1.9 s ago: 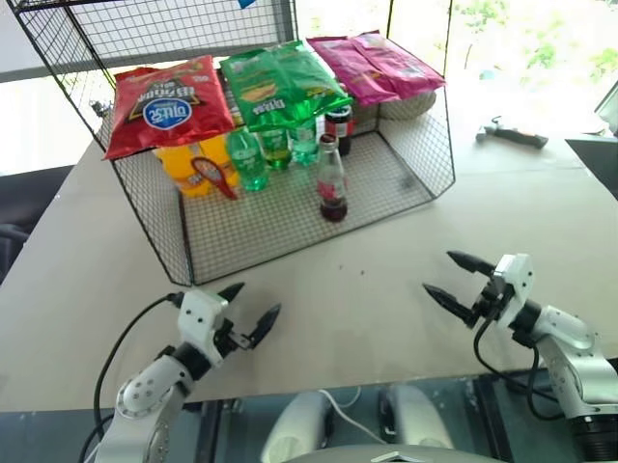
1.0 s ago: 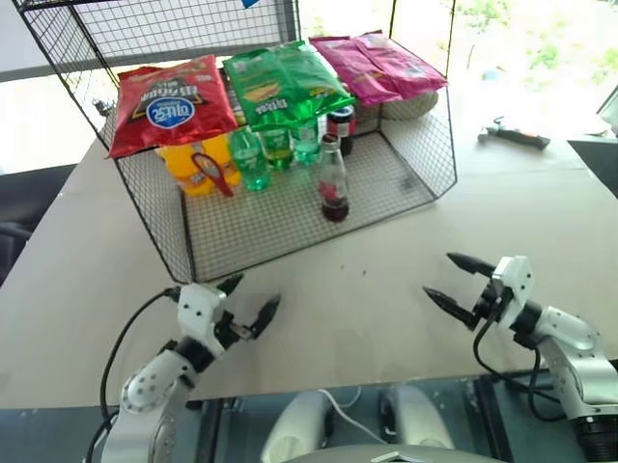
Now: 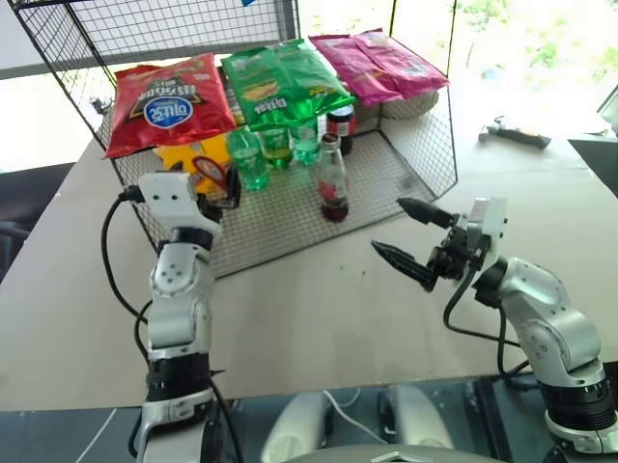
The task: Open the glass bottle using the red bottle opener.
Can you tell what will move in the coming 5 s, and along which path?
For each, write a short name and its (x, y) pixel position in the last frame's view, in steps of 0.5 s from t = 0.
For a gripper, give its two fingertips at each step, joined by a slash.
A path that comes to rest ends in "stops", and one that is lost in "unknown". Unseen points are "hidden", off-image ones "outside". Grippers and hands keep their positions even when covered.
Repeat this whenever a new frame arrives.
red bottle opener: (212, 174) (215, 177) (212, 176) (221, 197) (265, 234) (265, 234) (265, 236) (267, 239) (267, 243) (265, 242) (269, 238)
left gripper: (180, 161)/(234, 164) (193, 162)/(244, 166) (204, 166)/(234, 167) (205, 168)/(237, 168) (211, 178)/(238, 180) (238, 222)/(262, 223) (236, 231)/(255, 231) (238, 236)/(256, 236) (238, 245)/(252, 244) (238, 250)/(248, 249) (247, 237)/(255, 236)
right gripper: (397, 200)/(371, 241) (397, 197)/(371, 237) (397, 197)/(371, 237) (398, 200)/(372, 241) (398, 204)/(372, 244) (398, 205)/(372, 247) (400, 212)/(374, 253) (400, 213)/(373, 253) (398, 213)/(371, 252) (396, 210)/(369, 249) (395, 208)/(368, 247)

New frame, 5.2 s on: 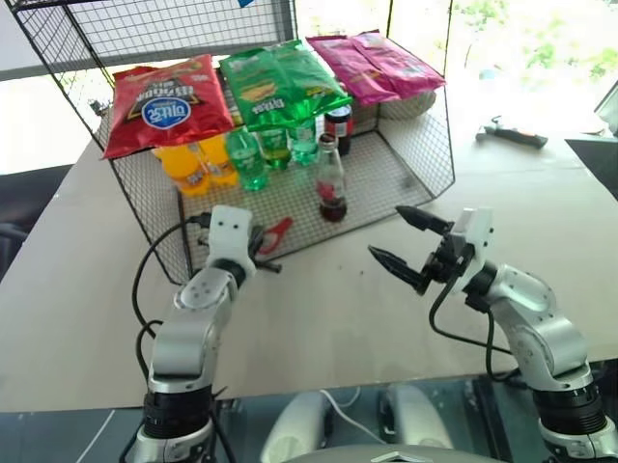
red bottle opener: (272, 236) (273, 235) (273, 236) (270, 237) (271, 245) (271, 245) (277, 248) (278, 246) (277, 245) (278, 248) (279, 257)
left gripper: (253, 228)/(261, 227) (245, 237)/(252, 237) (252, 236)/(284, 244) (250, 237)/(286, 249) (257, 241)/(285, 257) (258, 243)/(287, 257) (265, 251)/(284, 260) (266, 251)/(286, 257) (264, 251)/(282, 257) (266, 255)/(282, 261) (268, 264)/(276, 269)

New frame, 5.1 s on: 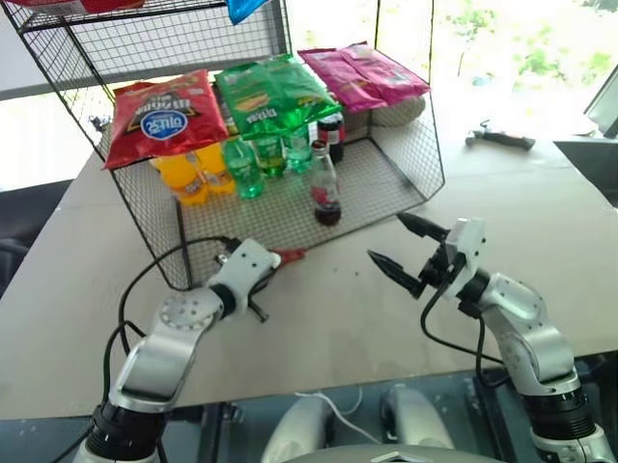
red bottle opener: (279, 258) (286, 265) (291, 268) (298, 275) (300, 278) (299, 278) (294, 279) (290, 277) (286, 275) (301, 259) (303, 259)
left gripper: (268, 266)/(274, 270) (278, 266)/(284, 270) (283, 265)/(288, 270) (291, 272)/(296, 276) (276, 265)/(280, 268) (239, 267)/(244, 270) (236, 271)/(240, 273) (237, 272)/(241, 275) (237, 274)/(241, 277) (240, 260)/(245, 262) (265, 256)/(269, 259)
right gripper: (396, 214)/(367, 251) (396, 215)/(367, 252) (393, 215)/(365, 253) (384, 224)/(359, 264) (351, 246)/(338, 291) (316, 265)/(312, 300) (311, 275)/(309, 286) (307, 275)/(305, 281) (303, 274)/(301, 280) (319, 261)/(317, 268) (323, 268)/(321, 274)

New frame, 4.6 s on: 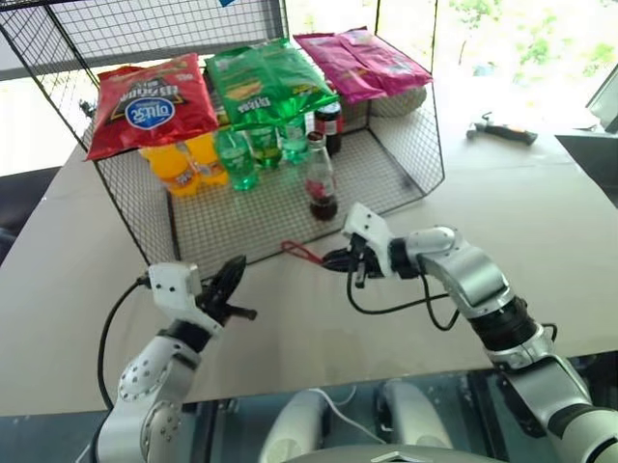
red bottle opener: (305, 255) (302, 260) (305, 255) (304, 259) (296, 269) (295, 266) (299, 263) (300, 262) (300, 262) (388, 217) (418, 200)
left gripper: (241, 256)/(246, 258) (271, 257)/(275, 259) (273, 251)/(279, 253) (276, 246)/(285, 249) (283, 244)/(289, 246) (287, 242)/(291, 244) (290, 238)/(294, 241) (290, 237)/(294, 240) (292, 240)/(298, 245) (269, 225)/(291, 232) (277, 203)/(311, 210)
right gripper: (323, 258)/(321, 264) (323, 270)/(321, 277) (326, 266)/(324, 273) (324, 272)/(322, 278) (318, 284)/(315, 291) (316, 284)/(310, 298) (309, 292)/(305, 311) (300, 300)/(299, 311) (299, 301)/(298, 307) (382, 242)/(378, 247) (412, 220)/(406, 223)

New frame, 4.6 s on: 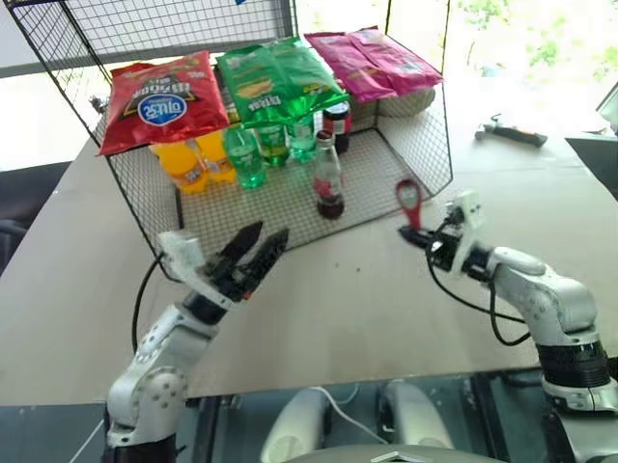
red bottle opener: (410, 205) (420, 199) (430, 192) (436, 181) (435, 169) (432, 157) (429, 157) (416, 159) (367, 176) (364, 178) (358, 180)
glass cola bottle: (327, 178) (326, 178) (325, 178) (325, 187) (326, 210) (326, 229) (325, 232) stops
red bottle cap: (324, 135) (322, 135) (320, 135) (321, 144) (323, 165) (324, 185) (322, 193) (320, 197) (320, 198) (313, 193) (323, 197)
left gripper: (263, 221)/(289, 229) (281, 198)/(316, 206) (300, 175)/(343, 183) (312, 174)/(356, 183) (318, 195)/(359, 208) (323, 212)/(361, 229) (328, 192)/(363, 220) (326, 188)/(361, 221) (322, 203)/(353, 222) (315, 201)/(349, 216) (322, 190)/(357, 219)
right gripper: (403, 228)/(398, 231) (415, 218)/(408, 221) (427, 208)/(419, 211) (432, 197)/(423, 201) (431, 185)/(421, 189) (429, 174)/(417, 177) (425, 173)/(414, 176) (416, 174)/(405, 178) (376, 184)/(363, 191) (373, 184)/(360, 190) (368, 185)/(356, 192)

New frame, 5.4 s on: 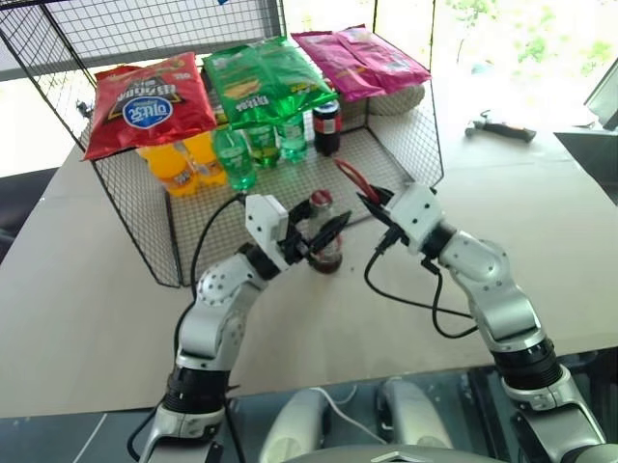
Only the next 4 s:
red bottle opener: (358, 181) (351, 188) (338, 195) (333, 199) (327, 197) (330, 186) (347, 168) (373, 169) (371, 216)
red bottle cap: (321, 198) (319, 199) (318, 199) (318, 199) (316, 200) (285, 212) (245, 227) hidden (243, 227)
left gripper: (320, 197)/(351, 211) (319, 196)/(349, 209) (317, 196)/(347, 209) (317, 197)/(347, 209) (319, 196)/(351, 208) (320, 195)/(352, 207) (323, 194)/(355, 213) (317, 202)/(352, 235) (290, 231)/(323, 262)
right gripper: (368, 185)/(356, 193) (360, 189)/(352, 198) (349, 186)/(344, 195) (344, 185)/(341, 194) (339, 171)/(336, 180) (348, 154)/(342, 161) (367, 142)/(359, 148) (382, 160)/(375, 169) (403, 207)/(382, 226)

